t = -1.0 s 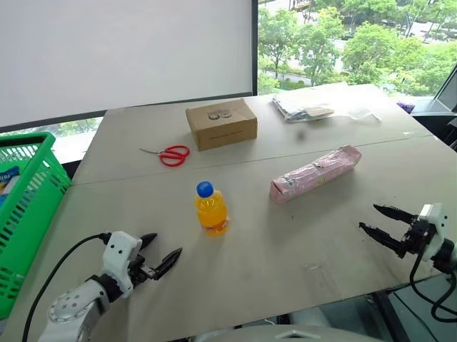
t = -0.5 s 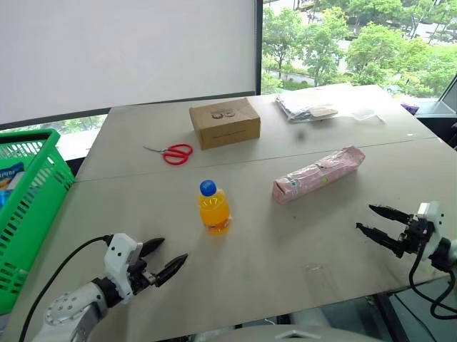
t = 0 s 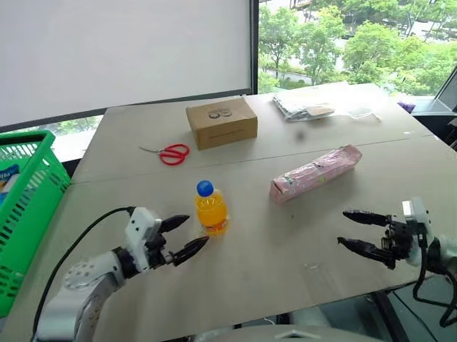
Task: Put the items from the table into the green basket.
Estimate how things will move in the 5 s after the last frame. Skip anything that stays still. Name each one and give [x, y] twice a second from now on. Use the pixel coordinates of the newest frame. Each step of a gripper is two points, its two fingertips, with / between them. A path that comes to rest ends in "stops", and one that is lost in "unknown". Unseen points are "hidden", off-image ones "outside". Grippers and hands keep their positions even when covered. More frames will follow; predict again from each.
orange juice bottle with blue cap: [212, 209] [212, 209] [211, 208] [147, 170] [54, 117] hidden hidden hidden hidden hidden hidden
long pink box: [316, 173] [316, 173] [316, 173] [316, 173] [316, 173] [316, 173] [316, 173] [317, 173] [317, 172] [317, 170] [271, 127]
left gripper: [190, 216]/[209, 237] [209, 205]/[228, 227] [213, 203]/[231, 220] [156, 168]/[174, 177] [70, 116]/[91, 118] outside outside [137, 148]/[162, 172] [170, 176]/[188, 207] [198, 199]/[208, 235] [209, 158]/[224, 187]
right gripper: [343, 213]/[338, 239] [322, 190]/[319, 221] [316, 188]/[314, 220] [305, 176]/[302, 209] [284, 148]/[280, 182] [270, 136]/[270, 174] [287, 142]/[286, 178] [317, 150]/[312, 178] [323, 153]/[320, 175] [327, 158]/[326, 172] [285, 150]/[283, 161]

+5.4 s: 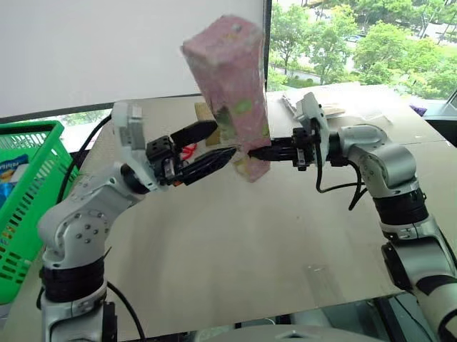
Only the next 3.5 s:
long pink box: [235, 93] [232, 103] [228, 114] [219, 104] hidden hidden hidden [9, 187]
left gripper: [218, 124]/[237, 149] [221, 130]/[239, 149] [222, 137]/[240, 149] [214, 125]/[232, 129] outside outside outside [171, 201]/[198, 212]
right gripper: [251, 143]/[248, 153] [250, 152]/[247, 163] [248, 161]/[244, 174] [239, 148]/[237, 177] [250, 126]/[250, 157] [266, 128]/[263, 157] [294, 156]/[285, 179] [322, 183]/[306, 200]

